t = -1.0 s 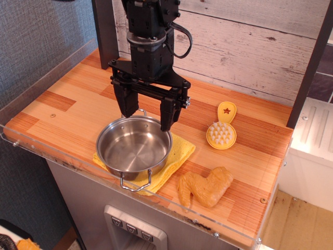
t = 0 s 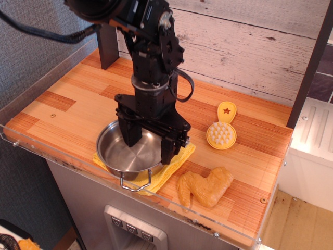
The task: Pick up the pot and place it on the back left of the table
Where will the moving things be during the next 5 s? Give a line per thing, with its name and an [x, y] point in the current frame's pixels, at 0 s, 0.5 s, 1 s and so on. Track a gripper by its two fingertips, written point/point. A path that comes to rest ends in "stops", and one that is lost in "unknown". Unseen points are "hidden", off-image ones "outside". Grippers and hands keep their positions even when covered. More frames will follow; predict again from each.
silver metal pot: [134, 148] [134, 148] [133, 148] [129, 141] [131, 119] [116, 92] [118, 91] [122, 88] [127, 84] [127, 87] [127, 89]
black robot gripper: [132, 145]/[166, 163] [138, 150]/[169, 167] [149, 160]/[166, 170] [151, 156]/[160, 162] [155, 123]/[161, 128] [138, 94]/[145, 98] [138, 93]/[145, 96] [143, 90]/[151, 94] [148, 87]/[156, 92] [140, 95]/[163, 103] [133, 103]/[171, 114]

